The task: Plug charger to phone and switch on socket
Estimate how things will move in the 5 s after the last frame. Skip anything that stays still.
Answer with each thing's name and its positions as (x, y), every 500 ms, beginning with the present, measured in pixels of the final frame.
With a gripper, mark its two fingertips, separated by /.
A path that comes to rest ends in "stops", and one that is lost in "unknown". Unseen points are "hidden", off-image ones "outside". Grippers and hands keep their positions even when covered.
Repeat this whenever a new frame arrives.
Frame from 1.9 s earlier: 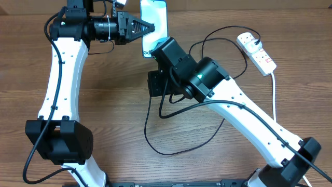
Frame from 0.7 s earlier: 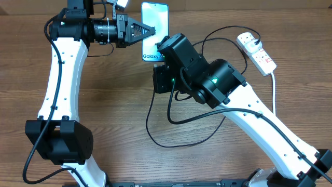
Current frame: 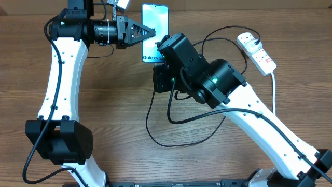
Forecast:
Galaxy smartphone with blue screen: (155, 33) (156, 33) (156, 33) (156, 33) (156, 33) (156, 34) (155, 34) (154, 34) (153, 34) (150, 38) (153, 53)
robot's left gripper: (152, 33)/(152, 33) (153, 33)/(153, 33) (153, 32)/(153, 32) (153, 32)/(153, 32) (153, 32)/(153, 32) (153, 33)/(153, 33) (153, 33)/(153, 33) (153, 33)/(153, 33) (151, 34)/(151, 34) (150, 36)/(150, 36) (142, 56)/(142, 56)
robot's right gripper: (157, 76)/(157, 76) (158, 77)/(158, 77) (158, 77)/(158, 77) (157, 77)/(157, 77) (157, 77)/(157, 77) (157, 77)/(157, 77) (157, 77)/(157, 77) (157, 76)/(157, 76) (155, 75)/(155, 75) (153, 68)/(167, 67) (196, 60)/(219, 65)

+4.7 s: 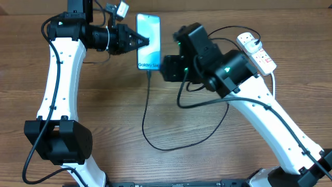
Galaxy smartphone with blue screen: (148, 42) (157, 60) (163, 77) (163, 81) (163, 82) (162, 84) stops
black charging cable: (199, 87) (201, 91) (202, 95) stops
robot's left gripper: (146, 42)/(146, 42) (150, 66)/(150, 66) (162, 76)/(162, 76) (163, 80)/(163, 80) (161, 82)/(162, 82) (155, 85)/(161, 84) (151, 85)/(161, 85) (147, 66)/(159, 66) (146, 51)/(168, 49) (154, 45)/(179, 52) (139, 71)/(171, 76)
robot's right gripper: (164, 69)/(179, 68) (216, 55)/(240, 63) (226, 60)/(249, 70) (226, 59)/(249, 69) (226, 59)/(249, 70) (226, 59)/(250, 70) (225, 59)/(250, 70) (230, 54)/(257, 65) (231, 51)/(258, 62) (235, 50)/(262, 61) (234, 53)/(262, 63)

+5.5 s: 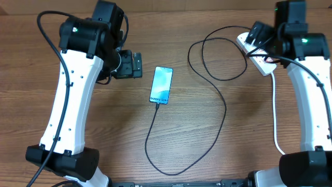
robot's right gripper: (254, 35)/(281, 46) (275, 31)/(299, 44) (278, 45)/(299, 57) (270, 48)/(290, 59) (265, 48)/(285, 59) (263, 49)/(283, 60) (263, 50)/(282, 61) (263, 50)/(282, 62) (262, 50)/(281, 62) (262, 51)/(281, 62) (258, 54)/(278, 65)

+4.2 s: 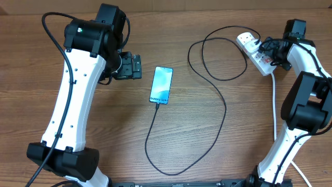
robot's right gripper: (262, 50)/(281, 61) (261, 51)/(280, 61) (260, 52)/(280, 64) (271, 45)/(297, 60) (240, 69)/(271, 77) (247, 109)/(281, 115) (249, 117)/(283, 124) (249, 117)/(283, 124) (249, 117)/(283, 124) (252, 115)/(285, 124) (258, 119)/(292, 127)

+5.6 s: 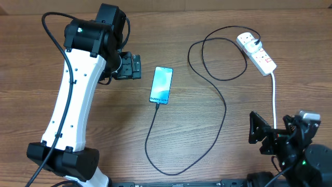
robot's right gripper: (252, 113)/(284, 115) (239, 110)/(267, 107) (231, 106)/(258, 100) (228, 107)/(254, 100) (229, 108)/(256, 102) (232, 107)/(261, 102) stops

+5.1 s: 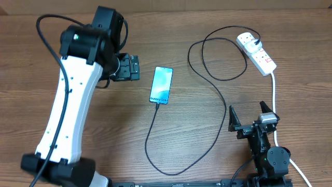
robot's left gripper: (104, 78)/(134, 75) (100, 100)/(130, 97) (104, 92)/(133, 93) (104, 108)/(132, 110) (104, 114)/(130, 118) (103, 113)/(130, 120) (103, 110)/(131, 118) (104, 107)/(130, 114) (96, 107)/(122, 109) (94, 109)/(122, 111) (89, 110)/(117, 110)

